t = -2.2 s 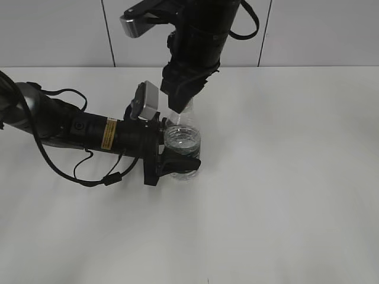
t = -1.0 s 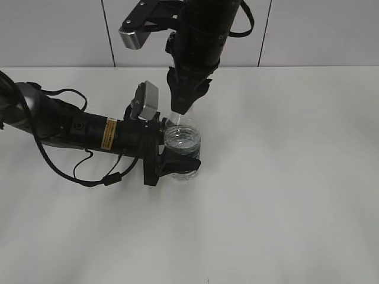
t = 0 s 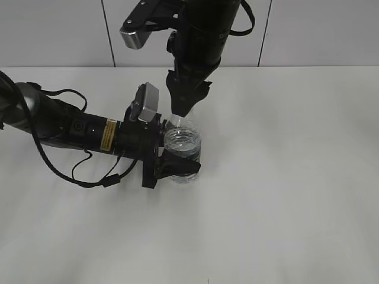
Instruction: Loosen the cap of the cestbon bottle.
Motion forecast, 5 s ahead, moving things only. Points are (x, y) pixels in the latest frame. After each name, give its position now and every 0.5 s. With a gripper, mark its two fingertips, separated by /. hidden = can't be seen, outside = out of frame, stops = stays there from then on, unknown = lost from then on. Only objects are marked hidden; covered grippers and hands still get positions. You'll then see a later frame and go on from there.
robot's right gripper: (180, 113)/(184, 93) (178, 114)/(185, 92) (180, 112)/(188, 90) (183, 95)/(190, 72) (176, 91)/(197, 75) (165, 85)/(199, 84) (161, 88)/(195, 89) (162, 96)/(195, 96) (166, 95)/(199, 95) (167, 99)/(200, 99) (168, 99)/(199, 99)

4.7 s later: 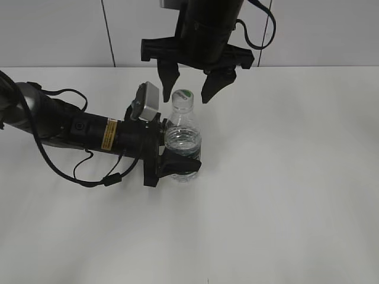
white and green bottle cap: (182, 98) (184, 98) (183, 98) (183, 98) (183, 98) (183, 98) (183, 97) (183, 97) (182, 95) (182, 93) (184, 78)
robot's right gripper: (167, 99)/(200, 99) (172, 99)/(193, 100) (171, 101)/(189, 99) (174, 105)/(186, 95) (177, 106)/(182, 93) (179, 107)/(179, 93) (180, 107)/(178, 93) (180, 104)/(178, 90) (181, 103)/(177, 89) (182, 101)/(176, 86) (186, 84)/(179, 69)

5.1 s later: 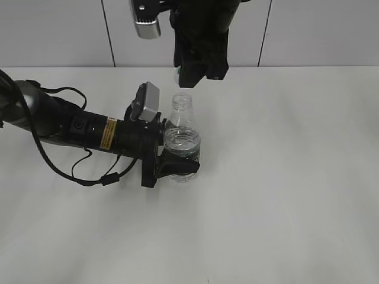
clear water bottle with green label: (182, 140) (182, 140) (182, 141) (182, 141) (182, 140) (182, 140) (182, 140) (181, 136) (181, 131) (180, 126) (180, 125)
white and green bottle cap: (185, 75) (203, 68) (263, 74) (303, 98) (306, 125) (301, 131) (299, 138) stops
robot's left gripper: (198, 151)/(199, 169) (199, 151)/(199, 169) (198, 151)/(199, 168) (198, 150)/(199, 167) (198, 150)/(199, 167) (198, 150)/(199, 167) (198, 150)/(199, 167) (198, 150)/(199, 167) (198, 149)/(199, 166) (195, 133)/(200, 147) (195, 132)/(200, 146)
robot's right gripper: (186, 84)/(180, 69) (200, 75)/(202, 62) (267, 54)/(277, 50) (299, 107)/(312, 104) (297, 126)/(311, 124) (292, 134)/(306, 132) (291, 141)/(304, 139) (290, 144)/(307, 142) (297, 122)/(315, 120) (308, 91)/(327, 89) (309, 93)/(328, 91)

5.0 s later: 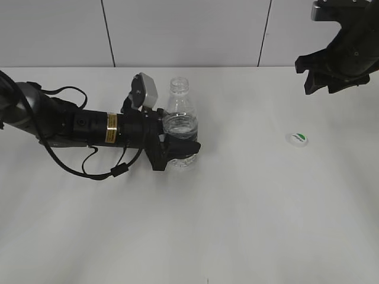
robot's left gripper: (195, 132)/(200, 146) (195, 132)/(200, 146) (195, 132)/(201, 147) (197, 128)/(204, 147) (200, 113)/(207, 130) (199, 91)/(208, 104) (176, 61)/(187, 67) (107, 72)/(126, 76) (84, 71)/(106, 71) (67, 71)/(89, 65) (63, 57)/(86, 53)
robot's right gripper: (309, 93)/(328, 91) (309, 93)/(328, 91) (310, 91)/(329, 89) (310, 91)/(329, 89) (310, 90)/(330, 88) (318, 71)/(339, 69) (324, 59)/(345, 57) (326, 60)/(347, 58) (331, 64)/(353, 61) (356, 78)/outside outside

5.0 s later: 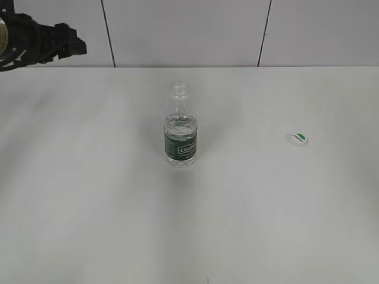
robot's left gripper: (63, 55)/(85, 51) (65, 48)/(87, 43) (63, 38)/(86, 33) (65, 30)/(87, 24) (65, 30)/(87, 24) (29, 19)/(55, 15) (31, 24)/(56, 20) (23, 23)/(51, 25) (22, 58)/(52, 59) outside/(3, 103) outside

